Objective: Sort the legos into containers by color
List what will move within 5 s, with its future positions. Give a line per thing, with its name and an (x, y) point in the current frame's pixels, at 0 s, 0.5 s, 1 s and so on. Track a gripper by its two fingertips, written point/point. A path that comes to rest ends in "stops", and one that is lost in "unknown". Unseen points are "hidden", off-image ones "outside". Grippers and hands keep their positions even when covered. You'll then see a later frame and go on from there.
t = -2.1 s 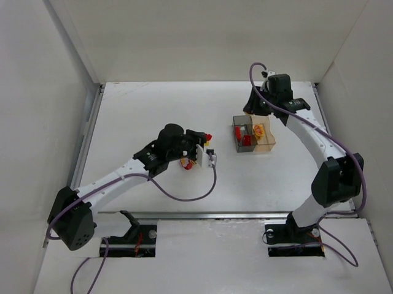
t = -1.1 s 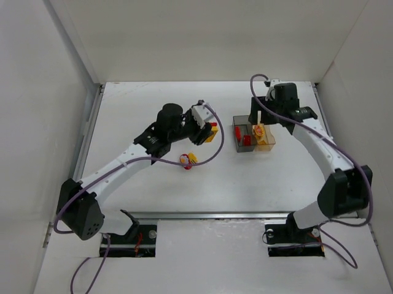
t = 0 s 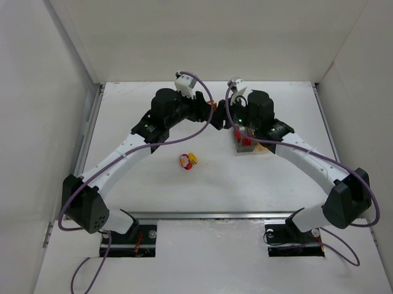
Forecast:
yellow lego brick: (213, 108) (214, 110) (216, 111) (212, 114) (209, 118) (211, 117) (225, 112) (253, 128) (265, 137) hidden hidden
red lego brick: (209, 105) (210, 108) (210, 110) (205, 116) (202, 120) (203, 118) (207, 119) hidden (204, 140) (212, 133) (216, 125)
robot's left gripper: (204, 103)/(212, 106) (197, 100)/(216, 109) (198, 109)/(203, 131) (206, 115)/(206, 137) (203, 108)/(206, 130) (205, 116)/(206, 123) (206, 116)/(208, 123) (196, 133)/(199, 139) (197, 134)/(200, 140) (208, 125)/(211, 131) (216, 125)/(219, 129)
robot's right gripper: (205, 118)/(212, 113) (207, 120)/(212, 116) (213, 120)/(218, 117) (208, 125)/(213, 122) (206, 128)/(211, 124) (207, 128)/(212, 124) (216, 124)/(221, 122) (259, 122)/(267, 122) (258, 133)/(277, 132) (234, 139)/(248, 124) (217, 131)/(226, 121)

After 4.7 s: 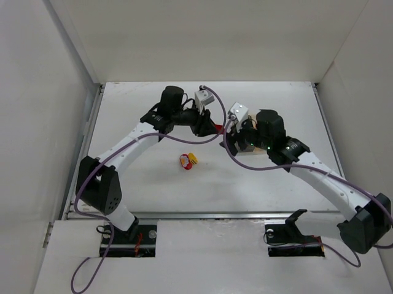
red lego brick: (217, 128) (216, 124) (217, 123) (219, 123) (211, 115) (216, 115) (221, 117) (221, 118) (222, 122) (224, 120) (229, 118)
robot's left gripper: (215, 126)/(218, 130) (215, 123)/(218, 128) (218, 122)/(220, 127) (216, 118)/(218, 123) (206, 114)/(207, 122) (214, 112)/(215, 120) (219, 113)/(220, 122) (218, 113)/(219, 121) (221, 118)/(221, 126) (221, 115)/(221, 124) (218, 106)/(221, 134)
robot's right gripper: (220, 142)/(230, 128) (217, 130)/(225, 120) (217, 129)/(229, 115) (232, 129)/(245, 115) (227, 120)/(232, 115) (223, 123)/(223, 116) (223, 122)/(223, 117) (224, 121)/(223, 119) (223, 115)/(223, 113) (224, 119)/(223, 113) (224, 115)/(224, 113)

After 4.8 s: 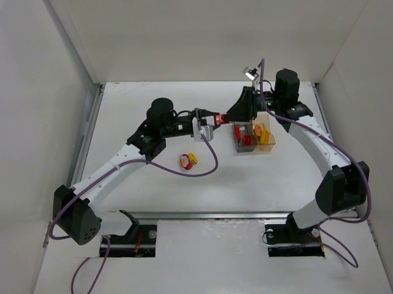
red lego brick: (223, 119) (243, 115) (247, 130) (243, 128) hidden hidden (243, 128) hidden (243, 128) stops
rounded red lego with flower print: (185, 162) (185, 162) (185, 162) (185, 162) (185, 162) (185, 161) (185, 159) (183, 153) (189, 131) (186, 134) (186, 134)
yellow lego with black stripes: (193, 159) (193, 159) hidden (193, 159) (193, 159) (193, 158) (191, 157) (190, 153) (197, 134) (195, 137) (195, 136)
robot's left gripper: (220, 114)/(221, 124) (205, 113)/(213, 138) (192, 137)/(200, 159) (182, 149)/(187, 170) (160, 144)/(172, 164) (155, 141)/(170, 158) (154, 139)/(170, 156) (156, 138)/(171, 156) (164, 123)/(172, 146) (182, 119)/(182, 138) (185, 125)/(180, 148)
robot's right gripper: (224, 118)/(223, 116) (241, 114)/(245, 115) (246, 129)/(252, 130) (228, 129)/(245, 127) (194, 155)/(202, 142) (193, 163)/(194, 148) (189, 163)/(189, 151) (189, 160)/(189, 153) (192, 133)/(194, 129) stops

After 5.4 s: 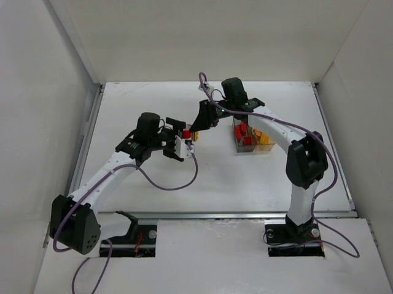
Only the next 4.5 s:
rounded red lego with flower print: (187, 134) (185, 134) (182, 134) (181, 134) (181, 134) (203, 124) (235, 129) (246, 136) stops
yellow lego with black stripes: (195, 135) (208, 130) (224, 123) (248, 123) (259, 129) stops
robot's left gripper: (184, 124)/(183, 145) (184, 129)/(184, 136) (179, 129)/(180, 136) (175, 131)/(177, 138) (176, 132)/(177, 139) (192, 124)/(194, 131) (238, 120)/(241, 125) (237, 124)/(248, 138) (220, 109)/(237, 123) (140, 122)/(162, 127)
robot's right gripper: (190, 130)/(193, 128) (189, 131)/(191, 129) (211, 123)/(214, 122) (241, 118)/(247, 118) (255, 128)/(271, 128) (255, 103)/(275, 103) (256, 105)/(277, 106) (264, 107)/(284, 109) (285, 101)/(307, 107) (340, 117)/(360, 136)

